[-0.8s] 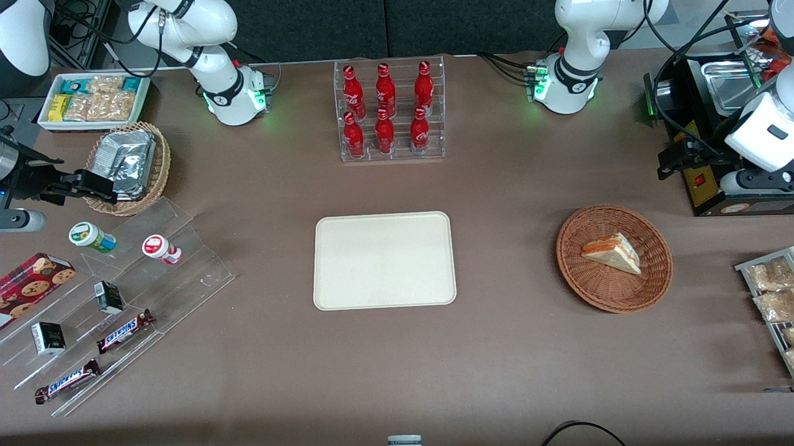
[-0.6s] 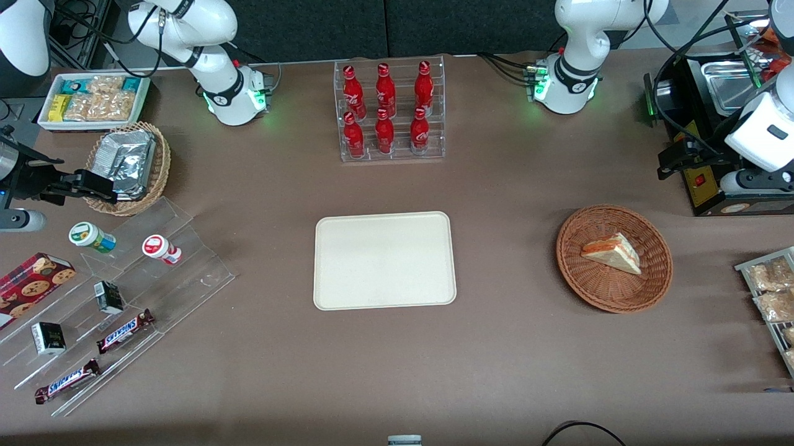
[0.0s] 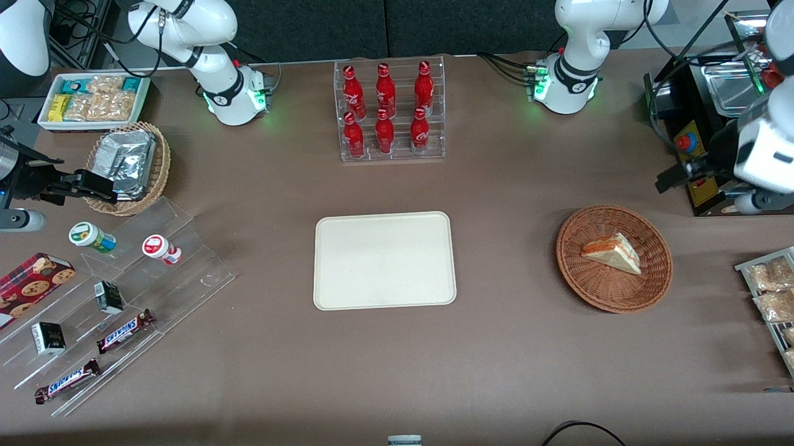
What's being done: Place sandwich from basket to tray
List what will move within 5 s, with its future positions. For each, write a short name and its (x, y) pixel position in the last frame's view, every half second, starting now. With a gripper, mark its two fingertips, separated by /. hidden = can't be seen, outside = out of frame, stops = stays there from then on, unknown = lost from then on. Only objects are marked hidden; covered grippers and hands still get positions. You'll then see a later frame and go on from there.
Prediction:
triangular sandwich: (613, 254) (613, 254) (613, 254) (613, 254) (613, 254) (612, 254) (618, 253) (622, 249) (574, 225) (502, 207) (442, 215)
gripper: (659, 189)/(703, 174) (641, 227)/(671, 199) (626, 245)/(642, 214) (622, 260)/(629, 227) (616, 269)/(620, 237) (610, 269)/(615, 239) (614, 263)/(616, 252) (630, 250)/(632, 239) (569, 219)/(574, 212) (495, 193)/(501, 188) (428, 191)/(434, 189)

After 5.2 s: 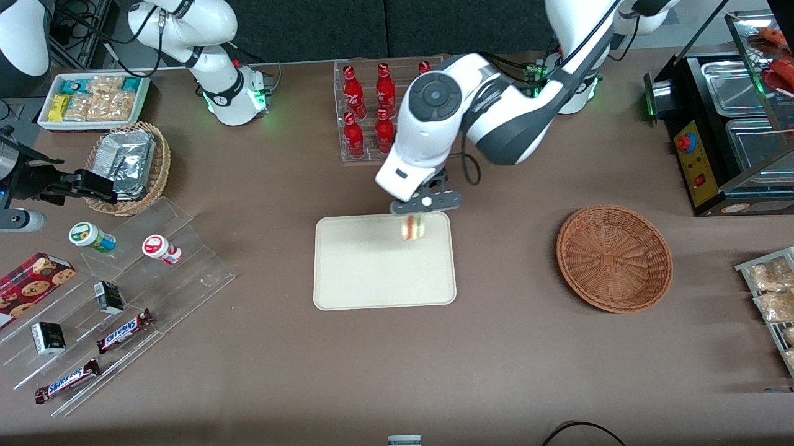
triangular sandwich: (413, 223) (377, 232) (384, 257) (391, 260) stops
gripper: (407, 195)/(414, 194) (375, 207)/(381, 207) (381, 239)/(386, 239) (393, 248)/(399, 247) (385, 250)/(408, 247) (430, 254)/(468, 245) (514, 249)/(553, 245) (591, 236)/(632, 237) (632, 210)/(677, 209) (657, 198)/(706, 196) (668, 195)/(717, 192)

